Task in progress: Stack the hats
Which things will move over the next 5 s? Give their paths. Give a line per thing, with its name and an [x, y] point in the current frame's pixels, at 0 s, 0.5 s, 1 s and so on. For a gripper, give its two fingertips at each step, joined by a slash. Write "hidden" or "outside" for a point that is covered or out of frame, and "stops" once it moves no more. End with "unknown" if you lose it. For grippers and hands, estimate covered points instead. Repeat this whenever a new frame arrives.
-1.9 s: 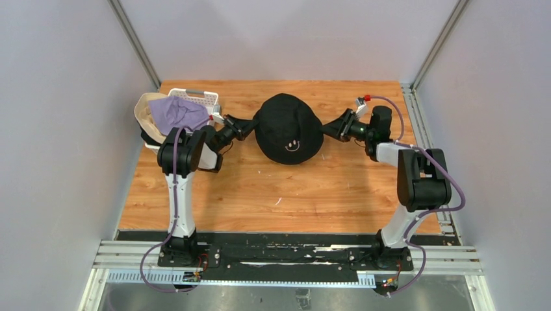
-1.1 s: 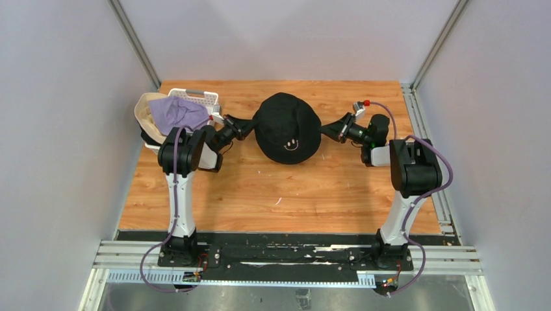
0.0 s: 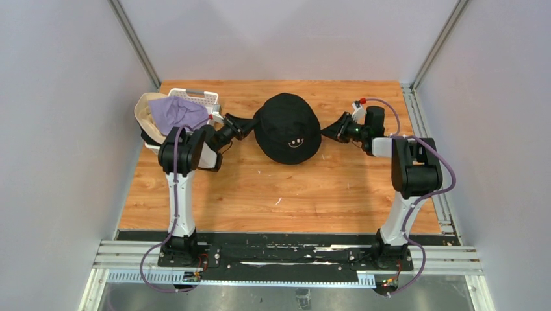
beige hat with black trim: [161, 119] [155, 120] [155, 120] [155, 120] [157, 121] [163, 122] [165, 123] [165, 123] [165, 123] [167, 121] [170, 113]
robot's left gripper: [258, 121]/[258, 119] [251, 120]/[251, 117] [248, 112]/[249, 109] [228, 115]/[233, 111] [184, 117]/[187, 114] [158, 112]/[160, 110] [142, 120]/[145, 115] [147, 118]/[151, 113] [143, 120]/[147, 114] [152, 116]/[152, 116] [171, 85]/[171, 85]
robot's right gripper: [320, 132]/[322, 133] [323, 133]/[327, 136] [328, 125]/[334, 127] [330, 123]/[336, 126] [333, 121]/[342, 123] [332, 122]/[342, 124] [331, 123]/[341, 124] [330, 121]/[339, 123] [330, 121]/[338, 122] stops

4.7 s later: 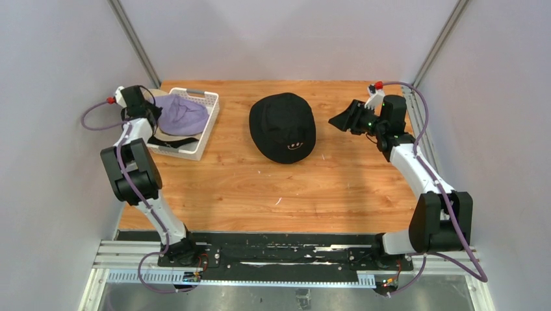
purple bucket hat: [181, 115] [186, 105] [192, 96] [201, 90] [213, 118] [219, 124] [217, 122] [214, 119] stops
beige hat with black trim: [168, 120] [171, 107] [174, 95] [179, 89] [190, 115] [192, 119] [190, 123] [188, 128] stops
robot's left gripper: [157, 111]/[157, 111] [171, 77]/[171, 77] [174, 83]/[174, 83] [173, 75]/[173, 75] [190, 105]/[190, 105] [188, 112]/[195, 105] [187, 114]/[195, 108] [181, 116]/[189, 109] [187, 129]/[195, 122] [191, 135]/[198, 128] [200, 123]/[200, 123]

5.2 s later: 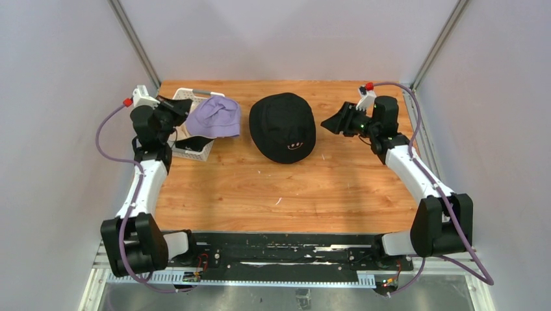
robot's left gripper: [191, 100]/[191, 100] [193, 117]/[202, 109] [197, 138]/[206, 128] [193, 140]/[202, 131] [182, 131]/[196, 124] [201, 132]/[216, 128] [214, 130]/[230, 132] [212, 130]/[227, 133] [217, 132]/[232, 137] [220, 125]/[220, 125] [208, 109]/[208, 109]

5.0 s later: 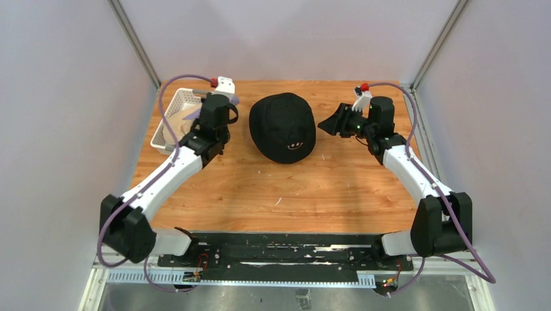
purple bucket hat: [213, 109] [220, 86] [246, 70] [261, 58] [271, 52] [279, 58] [287, 65] [290, 72] [295, 75] stops
beige hat with black trim: [185, 127] [194, 125] [196, 125] [196, 125] [196, 125] [194, 126] [192, 126] stops
robot's left gripper: [206, 107]/[206, 107] [192, 74]/[192, 74] [215, 50]/[215, 50] [227, 38]/[227, 38] [242, 31]/[242, 31] [255, 27]/[255, 27] [265, 40]/[265, 40] [260, 62]/[260, 62] [265, 66]/[265, 66] [272, 71]/[272, 71] [267, 77]/[267, 77]
robot's right gripper: [319, 125]/[327, 125] [319, 123]/[327, 123] [311, 123]/[319, 118] [292, 137]/[300, 126] [290, 129]/[299, 119] [310, 117]/[321, 110] [324, 113]/[337, 108] [324, 114]/[336, 109] [324, 114]/[336, 109] [315, 118]/[327, 111] [292, 126]/[304, 115]

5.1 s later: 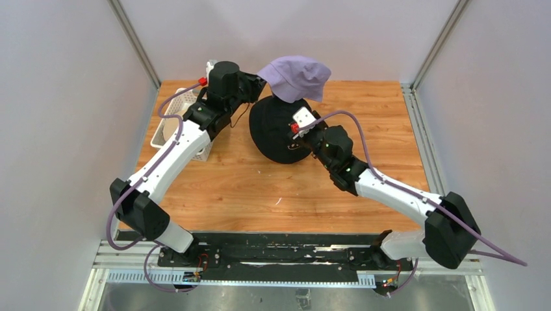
purple bucket hat: [296, 78] [296, 79] [297, 79] [297, 79] [292, 77] [285, 75] [284, 75] [284, 75] [282, 74] [278, 70] [278, 70]
robot's left gripper: [267, 77]/[267, 77] [268, 77]/[268, 77] [269, 78]/[269, 78] [270, 78]/[270, 78] [266, 83]/[266, 83] [257, 83]/[257, 83] [259, 85]/[259, 85] stops
robot's right gripper: [293, 124]/[305, 113] [287, 115]/[300, 106] [276, 111]/[288, 100] [271, 107]/[279, 100] [287, 96]/[287, 95] [292, 99]/[301, 93] [282, 109]/[293, 97] [273, 113]/[282, 101] [272, 102]/[282, 91] [283, 84]/[284, 84] [299, 79]/[299, 79]

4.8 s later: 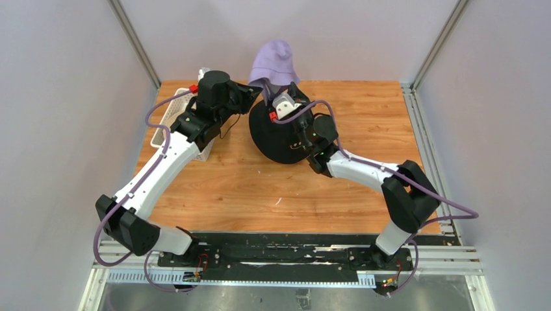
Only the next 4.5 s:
purple bucket hat: [274, 66] [283, 75] [288, 88] [277, 86] [281, 84] stops
robot's left gripper: [260, 88]/[260, 88] [260, 93]/[260, 93] [260, 102]/[260, 102] [252, 111]/[252, 111] [265, 104]/[265, 104] [272, 106]/[272, 106] [277, 108]/[277, 108] stops
robot's right gripper: [290, 82]/[291, 82] [310, 87]/[310, 87] [318, 110]/[319, 109] [324, 120]/[327, 119] [307, 114]/[316, 108] [291, 120]/[301, 110] [285, 113]/[295, 103] [285, 98]/[295, 89] [293, 93]/[304, 85] [290, 94]/[300, 85]

